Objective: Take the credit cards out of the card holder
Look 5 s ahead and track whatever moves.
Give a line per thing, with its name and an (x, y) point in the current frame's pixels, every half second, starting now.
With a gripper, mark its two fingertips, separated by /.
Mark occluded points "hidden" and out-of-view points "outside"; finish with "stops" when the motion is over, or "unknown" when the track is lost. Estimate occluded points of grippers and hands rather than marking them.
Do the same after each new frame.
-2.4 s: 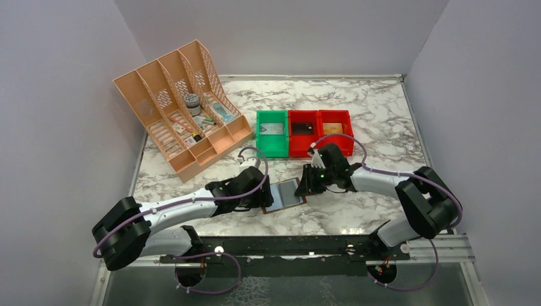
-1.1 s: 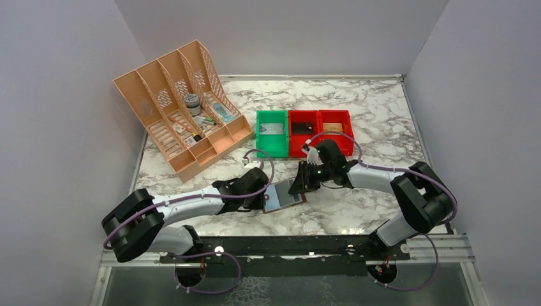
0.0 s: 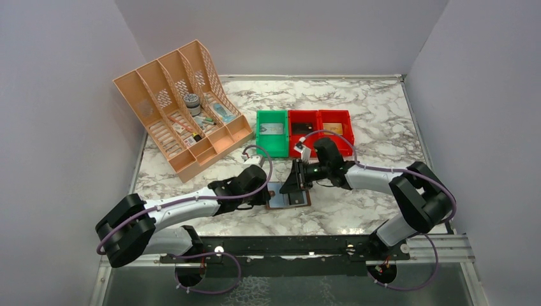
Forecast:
robot's left gripper: (265, 196)/(270, 196) (260, 197)/(266, 197) (260, 193)/(273, 193) (250, 189)/(271, 191) (249, 192)/(267, 197) (247, 191)/(261, 194) (241, 189)/(258, 190) (251, 188)/(267, 192) (244, 189)/(258, 191) (247, 183)/(264, 185) (271, 194)/(278, 195)

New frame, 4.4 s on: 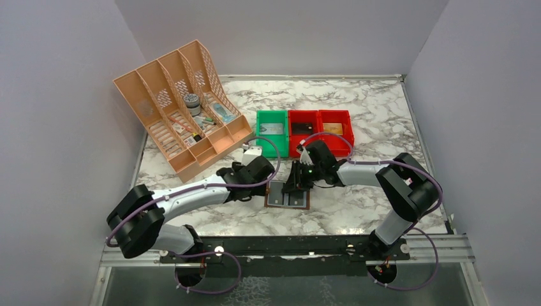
black credit card: (276, 194) (276, 194) (276, 194) (276, 194) (280, 194) (285, 193) (288, 192) (288, 192) (292, 182) (304, 155) (306, 138)
robot's left gripper: (243, 185)/(260, 187) (271, 191)/(278, 192) (270, 198)/(278, 199) (270, 199)/(274, 200) (270, 199)/(273, 199) (270, 198)/(273, 198) (270, 198)/(272, 198) (270, 198)/(272, 199) (268, 198)/(270, 198) (260, 186)/(274, 188) (228, 160)/(253, 162)
robot's right gripper: (283, 191)/(286, 191) (281, 190)/(284, 191) (281, 190)/(284, 190) (281, 190)/(283, 191) (281, 193)/(284, 194) (286, 194)/(286, 194) (288, 193)/(289, 193) (286, 191)/(287, 192) (294, 182)/(294, 182) (312, 152)/(313, 151) (326, 126)/(327, 126)

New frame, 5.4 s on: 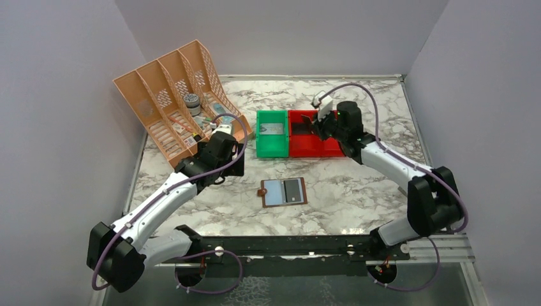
robot's left gripper: (213, 164)/(239, 165) (206, 162)/(232, 163) (206, 162)/(232, 163) (205, 162)/(232, 163) (205, 162)/(231, 163) (205, 163)/(232, 163) (205, 163)/(232, 164) (205, 163)/(232, 164) (205, 163)/(232, 164) (207, 164)/(233, 165) (241, 165)/(262, 166)
robot's right gripper: (310, 126)/(311, 125) (307, 121)/(307, 120) (303, 122)/(303, 121) (301, 127)/(301, 125) (300, 134)/(300, 128) (297, 128)/(298, 127) (299, 145)/(300, 145) (300, 142)/(301, 142) (302, 136)/(303, 136) (300, 135)/(301, 135) (300, 146)/(304, 145)

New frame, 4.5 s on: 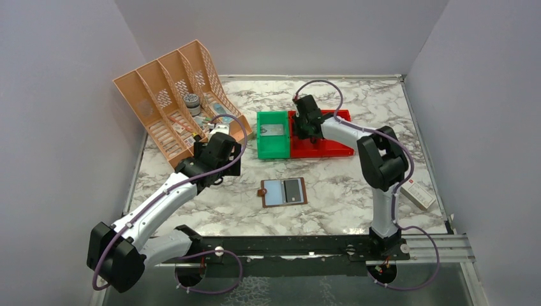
robot's left gripper: (207, 164)/(234, 165) (242, 165)/(262, 166) (275, 184)/(289, 186) (282, 188)/(292, 188) (282, 192)/(289, 191) (280, 192)/(284, 191) (280, 193)/(281, 192) (280, 193)/(281, 192) (280, 193)/(280, 193) (275, 194)/(275, 194) (275, 194)/(275, 194)
robot's right gripper: (300, 135)/(301, 135) (300, 147)/(304, 146) (300, 185)/(302, 185) (298, 189)/(299, 189) (295, 188)/(297, 188) (295, 188)/(296, 188) stops

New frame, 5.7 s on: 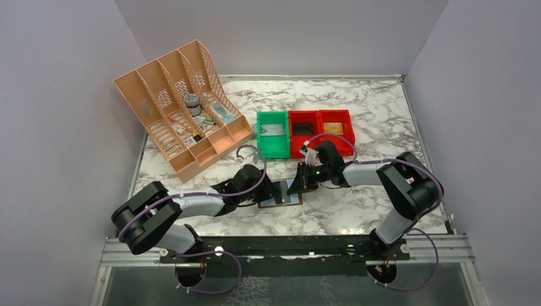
black credit card: (282, 192) (282, 192) (281, 192) (277, 191) (274, 190) (272, 189) (274, 185) (273, 179) (274, 176) (276, 175) (278, 174)
robot's left gripper: (274, 193)/(280, 191) (277, 194)/(282, 192) (281, 191)/(281, 191) (276, 191)/(276, 191) (274, 190)/(274, 190) (272, 191)/(272, 191) (273, 187)/(273, 187) (273, 179)/(273, 179) (268, 175)/(268, 175) (274, 177)/(274, 177) (276, 175)/(276, 175)
robot's right gripper: (289, 191)/(290, 192) (289, 192)/(290, 192) (290, 190)/(291, 190) (290, 189)/(291, 189) (292, 185)/(296, 185) (286, 188)/(290, 188) (288, 184)/(294, 183) (299, 171)/(308, 169) (302, 166)/(310, 161) (295, 172)/(301, 167) (288, 178)/(289, 173)

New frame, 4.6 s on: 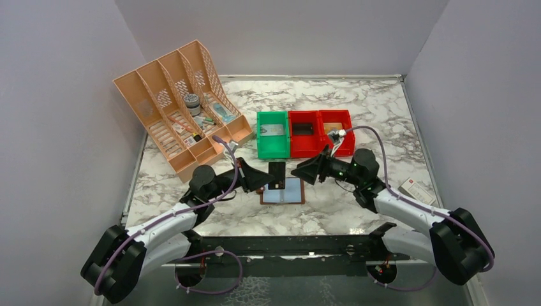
black credit card: (276, 175) (279, 174) (280, 174) (282, 170) (291, 158) (305, 149) (310, 143) (314, 131) (305, 129) (302, 132) hidden
robot's left gripper: (274, 176)/(274, 176) (276, 175)/(276, 175) (278, 174)/(278, 174) (277, 174)/(277, 174) (270, 175)/(278, 180) (241, 157)/(262, 163) (222, 159)/(247, 165) (216, 157)/(241, 162) stops
robot's right gripper: (292, 171)/(297, 166) (288, 178)/(288, 174) (286, 176)/(285, 174) (281, 175)/(281, 174) (294, 155)/(294, 155) (306, 153)/(307, 153) (314, 143)/(315, 142) (320, 133)/(320, 132) (311, 130)/(311, 129) (309, 131)/(310, 130) (306, 128)/(307, 127)

